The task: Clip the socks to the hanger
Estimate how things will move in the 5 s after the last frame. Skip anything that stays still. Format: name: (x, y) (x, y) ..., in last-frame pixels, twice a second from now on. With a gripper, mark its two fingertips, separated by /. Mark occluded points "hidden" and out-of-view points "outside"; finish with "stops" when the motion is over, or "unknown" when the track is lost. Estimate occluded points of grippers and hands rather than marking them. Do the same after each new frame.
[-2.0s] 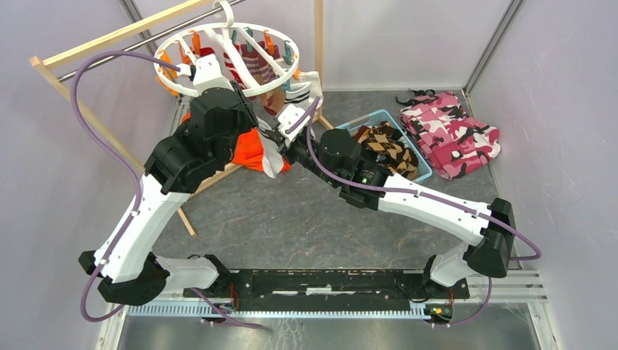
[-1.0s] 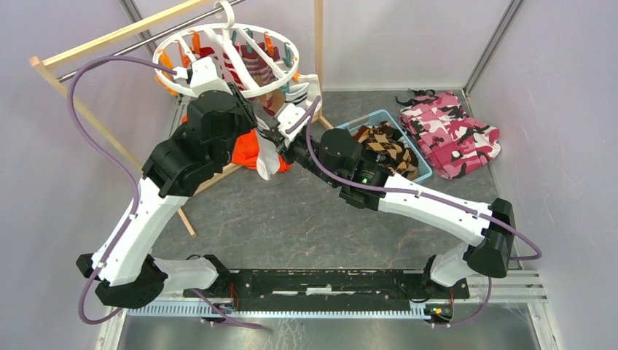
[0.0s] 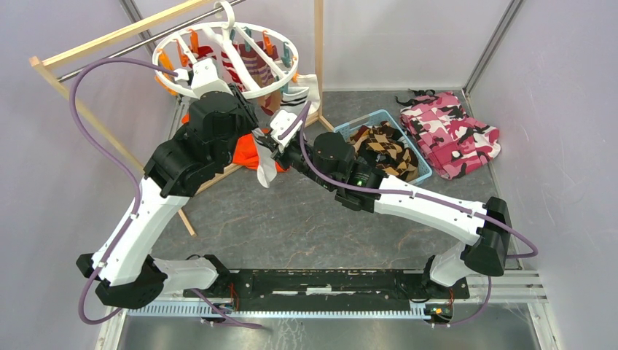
white round clip hanger: (226, 59) (226, 59) (225, 59) (225, 59) (225, 59) (225, 59) (226, 60) (229, 63) (234, 65) stops
white sock with black stripes: (265, 153) (265, 152) (267, 151) (267, 151) (266, 153) (266, 154) (272, 159) (282, 159) (289, 155) (293, 154) (294, 152)
robot's left gripper: (242, 108)/(251, 104) (243, 108)/(251, 105) (243, 109)/(251, 106) (244, 110)/(252, 106) (245, 110)/(253, 107) (244, 110)/(252, 106) (244, 110)/(252, 107) (229, 129)/(255, 119) (214, 133)/(236, 134) (269, 112)/(287, 111) (273, 96)/(290, 91)
robot's right gripper: (261, 135)/(261, 135) (262, 131)/(262, 131) (264, 130)/(264, 130) (262, 131)/(262, 131) (259, 127)/(259, 127) (260, 133)/(260, 133) (262, 135)/(262, 135) (277, 137)/(277, 137) (288, 135)/(288, 135) (291, 134)/(291, 134) (295, 130)/(295, 130)

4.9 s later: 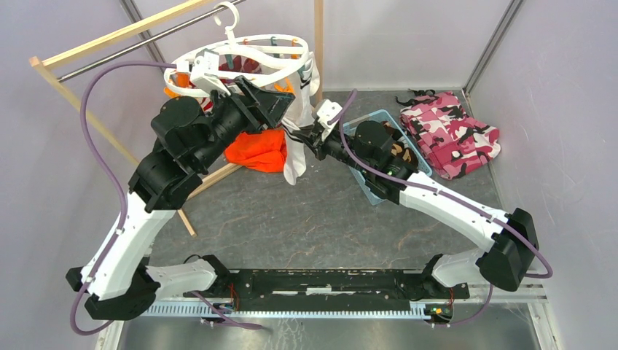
white round clip hanger: (237, 64) (234, 62) (231, 63) (229, 63) (228, 64) stops
robot's left gripper: (276, 98)/(292, 95) (271, 100)/(290, 94) (260, 104)/(281, 98) (256, 103)/(277, 98) (250, 107)/(270, 102) (241, 111)/(263, 107) (240, 111)/(261, 108) (233, 118)/(256, 115) (231, 118)/(263, 115) (225, 113)/(253, 109) (227, 115)/(249, 112)

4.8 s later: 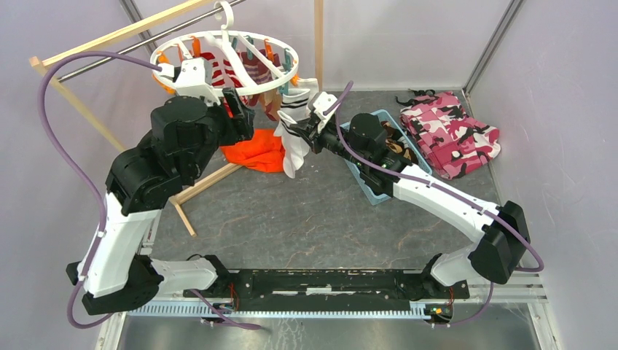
white sock with black stripes: (292, 147) (291, 146) (291, 145) (291, 145) (291, 145) (291, 145) (291, 145) (285, 146) (276, 142) (270, 138) (267, 138)
robot's left gripper: (227, 115)/(252, 112) (225, 111)/(245, 109) (229, 101)/(247, 100) (233, 99)/(251, 98) (233, 97)/(252, 96) (233, 96)/(249, 95) (241, 94)/(247, 94) stops
robot's right gripper: (292, 124)/(292, 124) (292, 122)/(292, 122) (292, 122)/(292, 122) (292, 122)/(292, 122) (292, 122)/(292, 122) (292, 122)/(292, 122) (292, 122)/(292, 122) (288, 123)/(288, 123) (272, 119)/(272, 119) (269, 116)/(269, 116) (266, 113)/(266, 113)

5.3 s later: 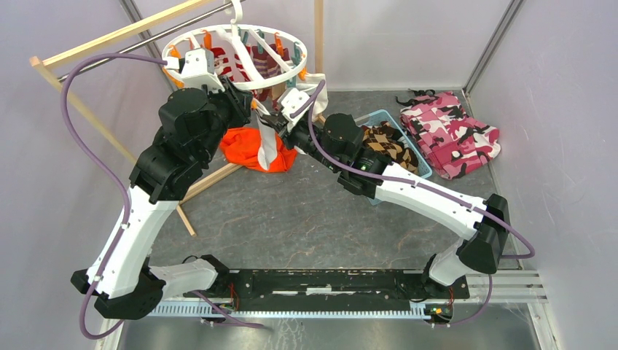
white sock with black stripes: (267, 137) (267, 137) (267, 136) (265, 136) (262, 138) (260, 137) (260, 136) (264, 134) (269, 132) (276, 134) (283, 134)
robot's left gripper: (243, 94)/(249, 93) (244, 94)/(250, 93) (244, 94)/(250, 93) (245, 94)/(250, 93) (245, 94)/(251, 93) (246, 95)/(251, 94) (245, 96)/(250, 94) (233, 99)/(254, 92) (235, 115)/(260, 112) (242, 136)/(264, 142) (264, 175)/(284, 184)
robot's right gripper: (265, 114)/(265, 114) (264, 115)/(264, 115) (264, 114)/(264, 114) (262, 115)/(262, 115) (259, 114)/(259, 114) (256, 111)/(256, 111) (256, 110)/(256, 110) (254, 113)/(261, 104) (267, 120)/(282, 102) (299, 134)/(311, 109) (339, 138)/(351, 109)

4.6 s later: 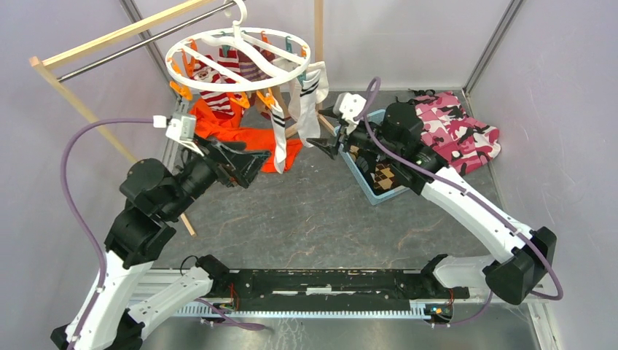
white sock with black stripes: (278, 136) (285, 133) (290, 131) (293, 128) (295, 126) (294, 127) (293, 128) (291, 129) (287, 130) (284, 132) (280, 133)
brown argyle sock: (378, 140) (378, 140) (378, 140) (378, 140) (378, 140) (378, 138) (378, 136) (379, 133) (381, 123) (379, 117) (349, 151)
robot's left gripper: (249, 143)/(270, 150) (264, 184)/(284, 193) (255, 183)/(276, 187) (258, 182)/(278, 185) (258, 182)/(279, 185) (258, 182)/(278, 184) (256, 181)/(277, 184) (256, 182)/(277, 184) (260, 183)/(279, 187) (270, 180)/(288, 191) (283, 183)/(299, 199)
robot's right gripper: (308, 138)/(319, 112) (350, 139)/(363, 112) (371, 154)/(382, 132) (374, 153)/(387, 134) (386, 152)/(395, 143) (387, 155)/(390, 153) (391, 145)/(391, 145) (396, 129)/(396, 129) (398, 105)/(398, 105) (395, 97)/(395, 97) (363, 127)/(363, 127)

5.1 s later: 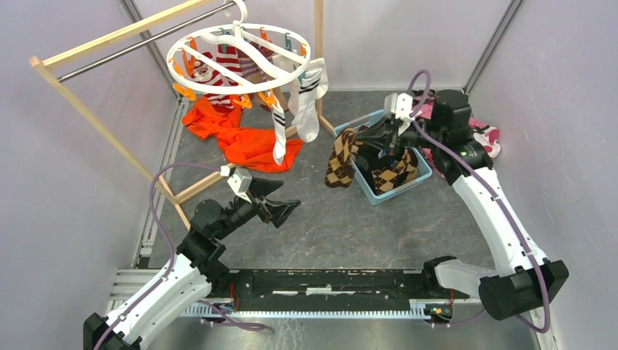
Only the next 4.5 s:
white sock with black stripes: (279, 133) (275, 134) (271, 136) (267, 137) (263, 138) (259, 138) (255, 138) (251, 138) stops
brown argyle sock: (342, 159) (326, 177) (318, 181) (311, 183) (305, 186) (305, 184) (304, 183) (306, 182) (308, 183) (310, 185)
robot's left gripper: (284, 183)/(299, 200) (287, 183)/(302, 202) (287, 185)/(302, 208) (291, 191)/(304, 215) (291, 190)/(304, 214) (292, 190)/(305, 214) (289, 190)/(302, 214) (297, 193)/(305, 207) (307, 200)/(307, 201) (303, 196)/(303, 196)
robot's right gripper: (355, 136)/(355, 136) (331, 162)/(331, 162) (328, 168)/(328, 168) (317, 175)/(317, 175) (306, 177)/(306, 177) (301, 176)/(301, 176) (308, 166)/(308, 166) (312, 169)/(312, 169) (313, 164)/(313, 164) (321, 165)/(321, 164)

